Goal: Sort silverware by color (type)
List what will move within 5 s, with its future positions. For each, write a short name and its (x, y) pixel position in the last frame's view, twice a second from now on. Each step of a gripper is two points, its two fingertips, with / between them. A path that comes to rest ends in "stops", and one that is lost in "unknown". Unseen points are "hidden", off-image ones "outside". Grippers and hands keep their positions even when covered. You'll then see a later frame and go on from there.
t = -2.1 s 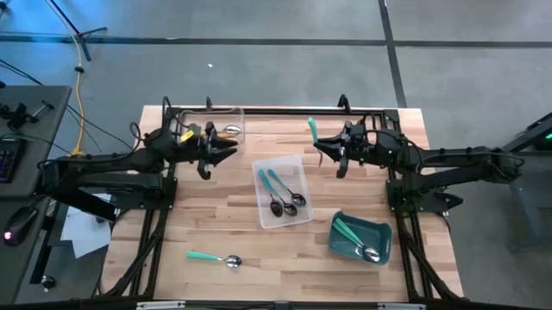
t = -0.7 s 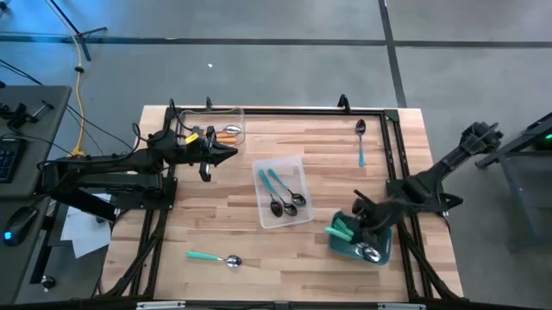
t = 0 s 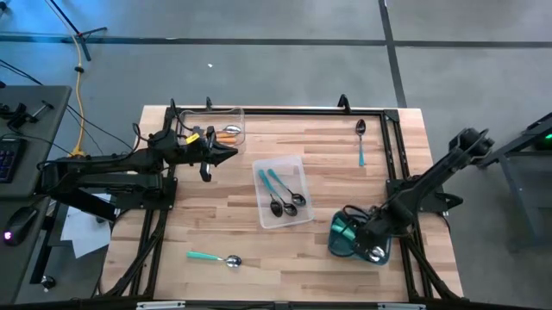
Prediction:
robot's right gripper: (356, 239)/(357, 238) (352, 239)/(353, 238) (352, 239)/(353, 237) (352, 240)/(353, 237) (350, 242)/(355, 236) (355, 238)/(359, 231) (346, 217)/(348, 207) (328, 206)/(331, 197) (297, 157)/(299, 150) (297, 150)/(297, 142) (296, 148)/(296, 140)

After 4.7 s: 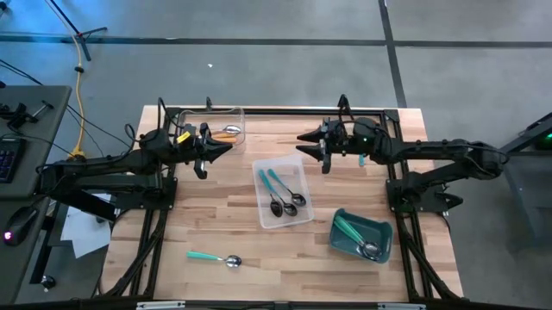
robot's left gripper: (233, 146)/(233, 146) (233, 146)/(233, 146) (233, 146)/(233, 146) (233, 146)/(233, 146) (233, 145)/(233, 145) (233, 145)/(233, 145) (233, 143)/(233, 148) (233, 141)/(233, 151) (231, 154)/(229, 164) (209, 204)/(204, 216) (207, 245)/(202, 257)
robot's right gripper: (296, 147)/(297, 139) (296, 146)/(296, 142) (296, 146)/(296, 145) (296, 146)/(296, 146) (296, 146)/(296, 146) (296, 146)/(296, 146) (296, 146)/(296, 146) (296, 146)/(296, 146) (296, 146)/(296, 146) (297, 148)/(297, 148) (297, 151)/(297, 151)

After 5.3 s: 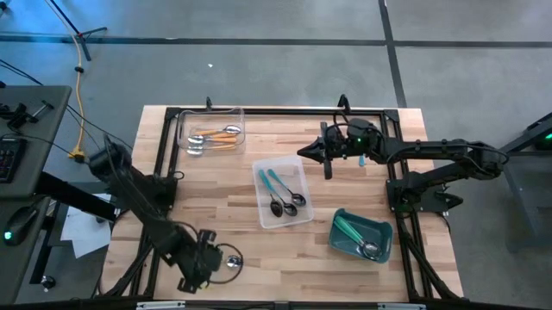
green-handled spoon: (215, 258) (215, 258) (215, 258) (215, 257) (216, 255) (215, 256) (218, 244) (247, 175) (257, 156) (255, 151) (260, 149)
robot's left gripper: (210, 260)/(206, 273) (215, 254)/(213, 266) (215, 252)/(213, 264) (214, 254)/(214, 260) (218, 255)/(218, 257) (215, 256)/(214, 257) (216, 255)/(216, 256) (253, 175)/(253, 176) (258, 155)/(258, 156) (257, 152)/(257, 153) (262, 150)/(262, 151)
robot's right gripper: (297, 152)/(297, 152) (299, 151)/(299, 151) (299, 152)/(299, 152) (299, 152)/(299, 152) (299, 152)/(299, 152) (299, 152)/(299, 152) (299, 153)/(299, 153) (300, 159)/(300, 159) (297, 165)/(297, 165) (295, 163)/(295, 163) (278, 164)/(278, 164)

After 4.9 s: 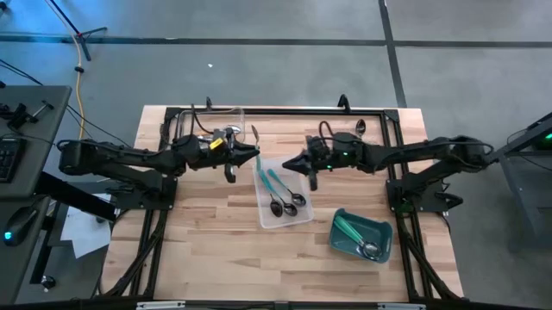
green-handled spoon: (258, 149) (267, 148) (267, 147) (268, 148) (268, 149) (269, 150) (270, 150) (277, 148) (304, 145) (310, 144) (311, 165)
robot's left gripper: (259, 149)/(259, 150) (269, 148)/(269, 149) (270, 147)/(270, 149) (271, 148)/(271, 149) (271, 147)/(271, 151) (271, 148)/(271, 152) (271, 146)/(272, 155) (263, 146)/(264, 157) (233, 140)/(235, 149) (233, 143)/(233, 146) (233, 144)/(233, 144)
robot's right gripper: (284, 165)/(284, 165) (270, 167)/(270, 159) (264, 163)/(265, 154) (265, 162)/(265, 159) (265, 162)/(265, 159) (265, 162)/(265, 160) (265, 162)/(265, 160) (273, 158)/(273, 156) (302, 157)/(302, 155) (305, 155)/(305, 153) (306, 172)/(305, 169)

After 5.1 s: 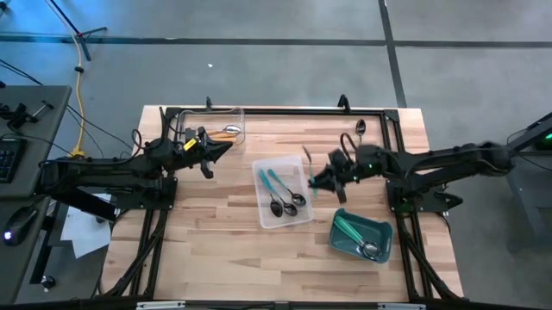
green-handled spoon: (311, 171) (338, 211) (360, 218) (361, 234) (362, 238) (362, 240) (361, 242) stops
robot's right gripper: (308, 183)/(308, 180) (342, 226)/(342, 224) (370, 232)/(371, 230) (370, 246)/(372, 244) (368, 246)/(370, 244) (365, 246)/(369, 240) (365, 246)/(369, 240) (364, 248)/(370, 239) (367, 250)/(373, 240) (364, 225)/(368, 216) (365, 218)/(368, 209)

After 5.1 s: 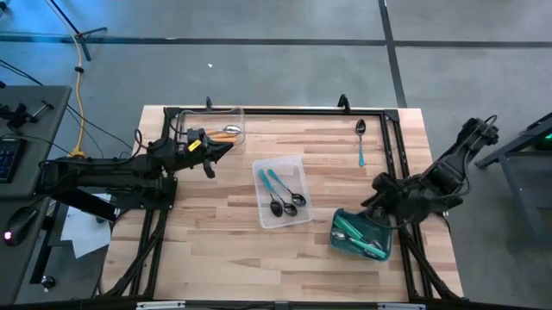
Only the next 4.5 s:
robot's right gripper: (359, 214)/(363, 205) (319, 193)/(323, 183) (296, 152)/(297, 143) (296, 151)/(296, 143) (296, 147)/(296, 146) (296, 148)/(296, 148) (296, 148)/(296, 148) (296, 148)/(296, 148) (296, 146)/(297, 143) (296, 146)/(299, 139)

